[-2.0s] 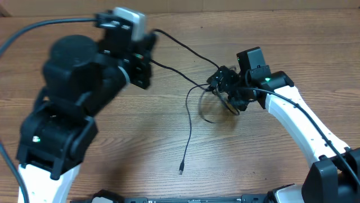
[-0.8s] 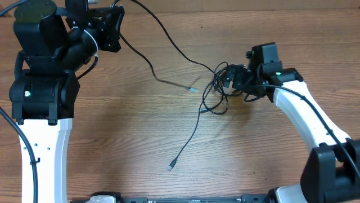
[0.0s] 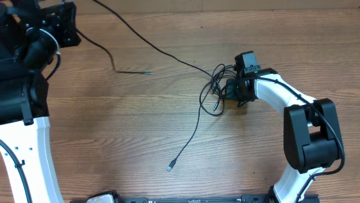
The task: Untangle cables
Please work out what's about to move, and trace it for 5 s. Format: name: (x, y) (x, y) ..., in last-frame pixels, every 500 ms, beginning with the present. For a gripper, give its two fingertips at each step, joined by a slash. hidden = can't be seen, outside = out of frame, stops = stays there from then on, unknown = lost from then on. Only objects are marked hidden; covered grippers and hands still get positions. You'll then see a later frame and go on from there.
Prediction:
black cable 1: (146, 48) (132, 63) (160, 82) (164, 82) (165, 82) (164, 82) (163, 82) (158, 79) (151, 73) (147, 72) (144, 71)
black cable 2: (224, 86) (232, 88) stops
black cable with silver USB plug: (204, 113) (209, 114) stops
robot's left gripper: (71, 7)/(71, 7) (58, 33)/(58, 33) (122, 52)/(126, 49) (149, 51)/(172, 46) (187, 59)/(208, 70) (196, 62)/(209, 76) (207, 72)/(207, 73) (183, 64)/(183, 64) (157, 46)/(157, 46) (110, 52)/(129, 51) (119, 77)/(143, 65)
robot's right gripper: (232, 95)/(232, 95) (245, 96)/(245, 96) (239, 96)/(239, 96) (238, 94)/(240, 95) (238, 94)/(240, 95) (237, 94)/(240, 95) (236, 95)/(241, 96) (239, 99)/(248, 103) (237, 82)/(247, 86) (228, 81)/(248, 89) (226, 80)/(249, 88)

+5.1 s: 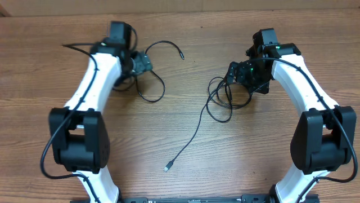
black cable 1: (143, 70) (143, 70) (143, 70) (144, 70) (145, 70) (147, 70) (138, 66) (91, 47) (54, 42) (42, 50) (43, 51)
robot's left gripper: (126, 79)/(148, 67) (133, 84)/(156, 75) (128, 79)/(152, 71) (130, 78)/(153, 68) (138, 79)/(160, 69) (143, 79)/(153, 76) (132, 83)/(132, 83) (21, 30)/(22, 30) outside (32, 64)/(46, 54) (26, 46)/(44, 27)

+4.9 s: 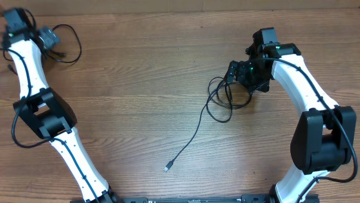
robot's left gripper: (35, 57)/(52, 39) (17, 40)/(38, 17) (23, 30)/(51, 8) (46, 48)/(80, 30) (52, 110)/(82, 87) (119, 134)/(140, 118) (169, 105)/(191, 106) (176, 97)/(197, 98) (175, 86)/(197, 88) (198, 82)/(217, 88) (205, 86)/(213, 88)
robot's right gripper: (226, 79)/(250, 86) (226, 79)/(250, 86) (226, 79)/(250, 86) (226, 79)/(250, 86) (226, 79)/(250, 86) (226, 79)/(250, 86) (226, 79)/(250, 86) (226, 79)/(250, 86) (225, 75)/(246, 83) (259, 64)/(279, 77) (259, 64)/(280, 78)

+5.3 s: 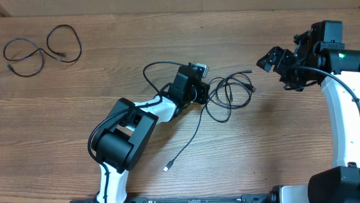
black cable 2: (231, 91) (208, 81) (188, 77) (196, 81) (192, 80) (190, 78) (190, 78) (190, 78) (190, 78) (190, 78) (186, 76)
black cable with silver USB plug: (211, 115) (198, 110) (184, 114) (189, 112) (187, 113) (187, 113) (187, 113) (187, 113) (187, 113) (187, 113) (182, 111)
robot's left gripper: (209, 87)/(209, 87) (187, 72)/(187, 72) (191, 69)/(191, 69) (204, 63)/(204, 63) (186, 39)/(186, 39) (161, 52)/(177, 53) (153, 82)/(167, 63) (148, 53)/(172, 56) (156, 58)/(174, 73) (169, 64)/(172, 66) (162, 67)/(162, 67)
robot's right gripper: (259, 64)/(280, 78) (252, 77)/(271, 91) (215, 89)/(233, 98) (203, 80)/(221, 91) (214, 94)/(233, 111) (219, 98)/(238, 115) (219, 97)/(238, 114) (220, 97)/(239, 113) (220, 96)/(240, 113) (221, 96)/(240, 113) (214, 104)/(234, 116)

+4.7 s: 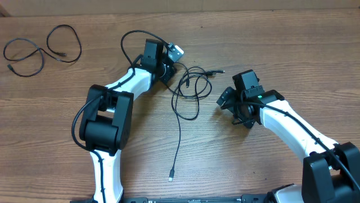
black cable 2: (190, 78) (182, 74) (171, 71) (191, 57) (186, 40) (176, 56) (166, 81) (159, 100) (159, 100) (159, 100) (158, 97)
black cable with silver USB plug: (187, 113) (177, 112) (163, 120) (180, 112) (216, 81) (207, 82) (186, 94) (170, 103) stops
robot's left gripper: (169, 66)/(170, 66) (159, 52)/(159, 52) (172, 52)/(173, 52) (185, 26)/(185, 26) (161, 2)/(161, 2) (129, 8)/(129, 8) (148, 31)/(153, 28) (142, 79)/(168, 68) (129, 106)/(148, 104) (132, 119)/(148, 118) (140, 111)/(140, 111)
robot's right gripper: (222, 101)/(241, 116) (202, 98)/(221, 108) (181, 85)/(196, 91) (177, 87)/(194, 96) (228, 93)/(246, 111) (223, 89)/(243, 103) (206, 92)/(222, 104) (211, 98)/(230, 110) (213, 97)/(233, 110) (215, 98)/(235, 110) (215, 102)/(235, 115)

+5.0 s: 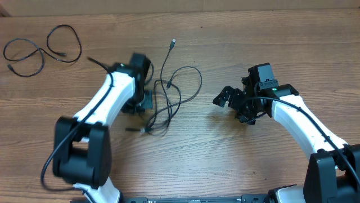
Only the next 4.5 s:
black cable 2: (158, 97) (159, 76) (175, 65) (187, 55) (176, 56) (152, 64) (131, 70) (92, 70) (49, 92) (29, 98)
black cable with silver USB plug: (170, 101) (169, 89) (181, 87) (196, 87) (211, 90) (227, 94) (239, 98) (234, 97) (226, 97) (224, 97)
robot's left gripper: (140, 111)/(140, 111) (151, 78)/(151, 78) (181, 60)/(181, 60) (193, 29)/(193, 29) (137, 8)/(137, 8) (95, 5)/(95, 5) (66, 18)/(66, 18) outside outside outside
robot's right gripper: (215, 102)/(235, 115) (188, 104)/(205, 114) (177, 92)/(193, 102) (187, 97)/(208, 110) (233, 101)/(255, 117) (273, 102)/(292, 122) (286, 99)/(304, 120) (267, 96)/(285, 115) (236, 94)/(257, 108) (228, 96)/(249, 108)

